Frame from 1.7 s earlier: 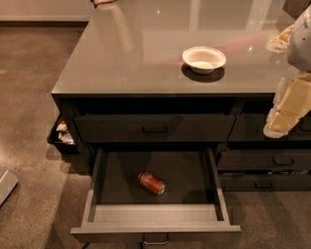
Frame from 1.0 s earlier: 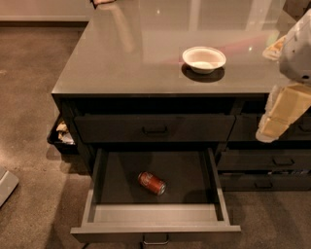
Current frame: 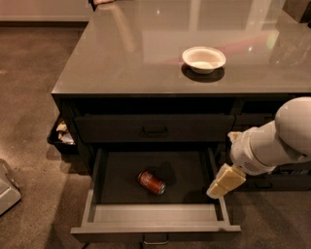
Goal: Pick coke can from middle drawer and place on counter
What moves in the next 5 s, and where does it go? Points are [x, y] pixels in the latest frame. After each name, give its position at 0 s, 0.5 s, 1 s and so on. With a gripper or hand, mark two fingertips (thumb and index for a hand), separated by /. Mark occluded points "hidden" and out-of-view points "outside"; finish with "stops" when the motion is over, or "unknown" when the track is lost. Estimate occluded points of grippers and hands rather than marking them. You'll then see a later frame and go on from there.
red coke can: [152, 183] [152, 183] [152, 183] [152, 183] [152, 183] [152, 183] [152, 183] [151, 183] [147, 185] [141, 187] [141, 182]
robot gripper: [211, 195]/[230, 136] [210, 194]/[230, 136] [193, 196]/[214, 143] [169, 199]/[190, 152] [145, 201]/[166, 160] [144, 201]/[164, 160] [142, 198]/[162, 159] [139, 201]/[156, 164] [135, 203]/[150, 170] [133, 201]/[145, 175] [135, 193]/[143, 173]
human hand: [107, 1]/[114, 0] [108, 1]/[114, 0] [106, 1]/[110, 2] [103, 1]/[103, 4] [101, 1]/[96, 5] [100, 2]/[96, 6] [100, 2]/[96, 6] [100, 2]/[95, 7] [97, 4]/[93, 11] [95, 7]/[90, 15] [96, 6]/[91, 14]

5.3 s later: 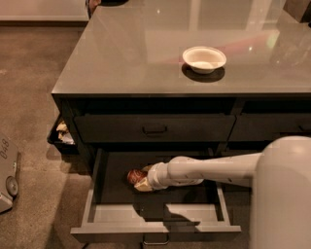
red coke can: [142, 179] [147, 162] [154, 142] [161, 126] [164, 119] [159, 108] [142, 95] [135, 86] [131, 82] [129, 79] [128, 78]
robot gripper: [136, 187]/[143, 170] [140, 171]/[146, 152] [148, 151]/[152, 131] [157, 137]/[158, 114] [162, 130]/[159, 106] [157, 120]/[154, 94] [138, 105]/[138, 80] [129, 95]/[131, 72] [125, 91]/[128, 68] [123, 88]/[126, 65] [121, 87]/[125, 64]

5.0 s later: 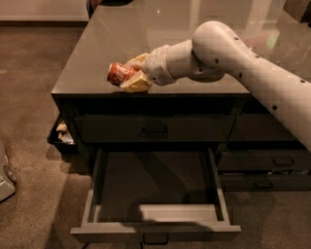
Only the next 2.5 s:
red coke can: [128, 78] [131, 74] [136, 68] stops
robot gripper: [121, 87]/[125, 64] [124, 83]/[129, 61] [128, 75]/[134, 55] stops

